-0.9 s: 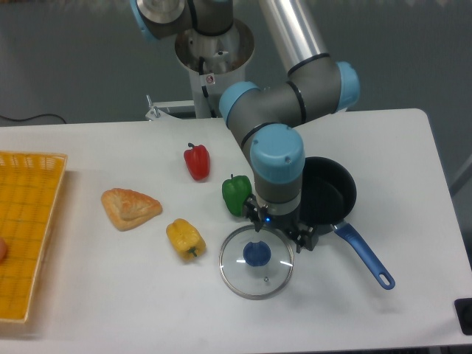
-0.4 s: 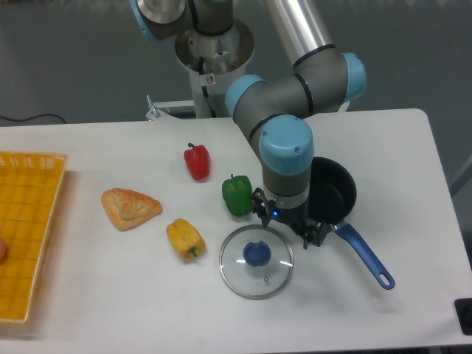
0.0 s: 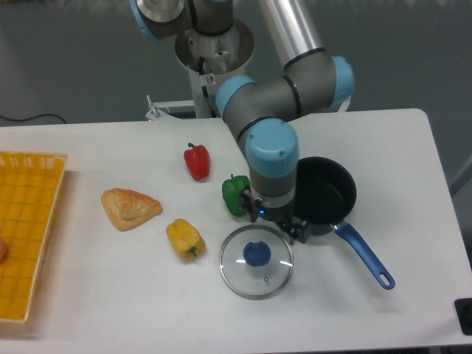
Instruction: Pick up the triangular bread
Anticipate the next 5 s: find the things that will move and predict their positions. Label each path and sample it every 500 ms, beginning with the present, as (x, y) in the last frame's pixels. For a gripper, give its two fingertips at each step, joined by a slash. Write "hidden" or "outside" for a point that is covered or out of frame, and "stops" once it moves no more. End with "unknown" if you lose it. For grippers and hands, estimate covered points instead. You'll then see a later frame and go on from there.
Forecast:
triangular bread: (130, 208) (130, 208) (130, 208) (130, 208) (130, 206) (131, 202) (131, 205) (137, 212) (155, 221) (183, 222) (211, 217)
gripper: (297, 240)/(260, 220) (239, 241)/(203, 224) (180, 240)/(149, 219) (151, 237)/(136, 205) (135, 233)/(126, 199) (134, 223)/(127, 189) (133, 213)/(130, 204) (135, 214)/(133, 209) (155, 229)/(153, 224) (192, 228)/(188, 223) (222, 223)/(218, 218)

